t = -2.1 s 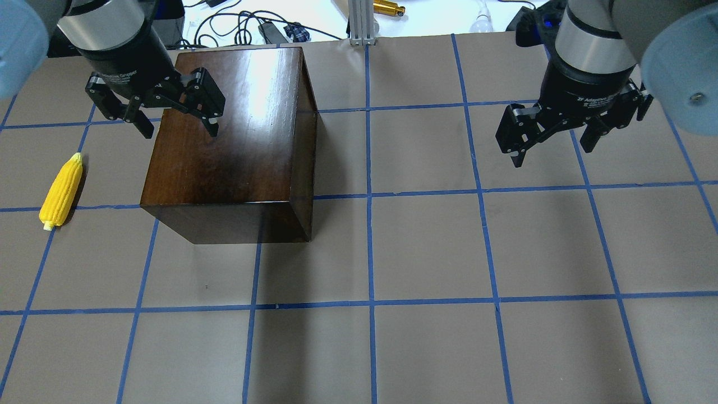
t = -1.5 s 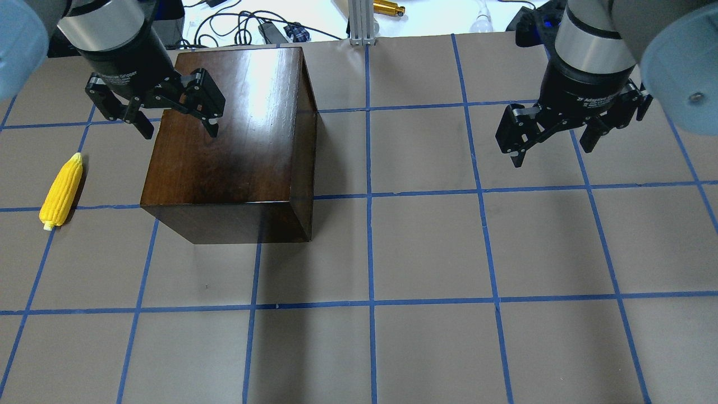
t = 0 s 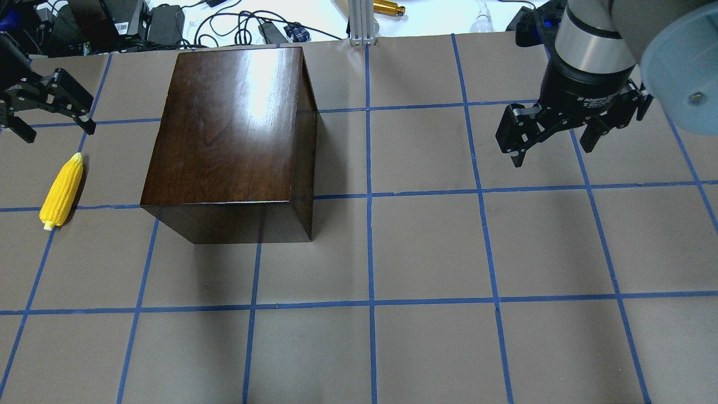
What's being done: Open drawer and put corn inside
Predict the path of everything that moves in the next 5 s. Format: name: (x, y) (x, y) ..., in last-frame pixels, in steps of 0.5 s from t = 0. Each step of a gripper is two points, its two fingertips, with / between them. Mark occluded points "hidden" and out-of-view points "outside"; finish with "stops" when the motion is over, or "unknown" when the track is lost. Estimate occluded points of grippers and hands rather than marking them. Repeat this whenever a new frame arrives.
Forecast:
wooden drawer with metal handle: hidden hidden hidden hidden hidden hidden (209, 141) (200, 142) (185, 144) (166, 145) (156, 146)
robot's left gripper: (37, 138)/(92, 131) (33, 140)/(81, 135) (70, 153)/(111, 148) (111, 147)/(144, 137) (130, 141)/(158, 130) (140, 150)/(168, 139) (142, 152)/(169, 141) (133, 153)/(160, 141) (108, 158)/(135, 145) (88, 165)/(114, 150) (79, 167)/(105, 152)

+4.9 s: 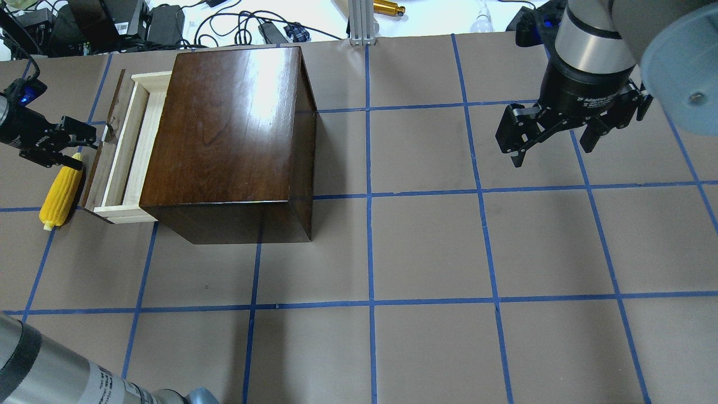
yellow corn cob: (62, 191) (62, 191) (62, 191) (62, 191) (62, 191) (62, 191) (62, 191) (62, 191) (60, 191) (58, 189) (57, 175)
robot's left gripper: (81, 167)/(107, 151) (75, 165)/(101, 150) (61, 155)/(89, 140) (30, 156)/(64, 145) (28, 173)/(64, 169) (35, 184)/(71, 183) (46, 191)/(80, 190) (51, 193)/(82, 192) (62, 195)/(78, 194) (63, 193)/(73, 192) (61, 190)/(70, 190)

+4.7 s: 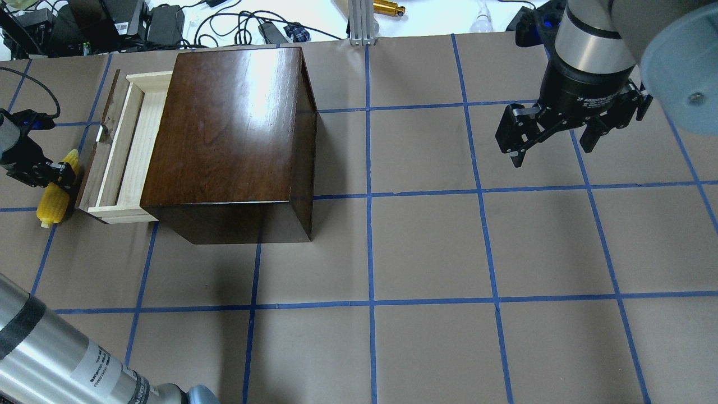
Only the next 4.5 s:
yellow corn cob: (57, 189) (57, 164) (56, 139) (67, 120) (111, 120) (128, 130) (142, 139) stops
robot's left gripper: (63, 192)/(73, 192) (55, 182)/(65, 182) (41, 148)/(52, 149) (74, 122)/(87, 122) (114, 125)/(127, 124) (103, 124)/(140, 122) (96, 110)/(143, 107) (123, 97)/(177, 91) (162, 125)/(219, 121) (165, 143)/(222, 139)

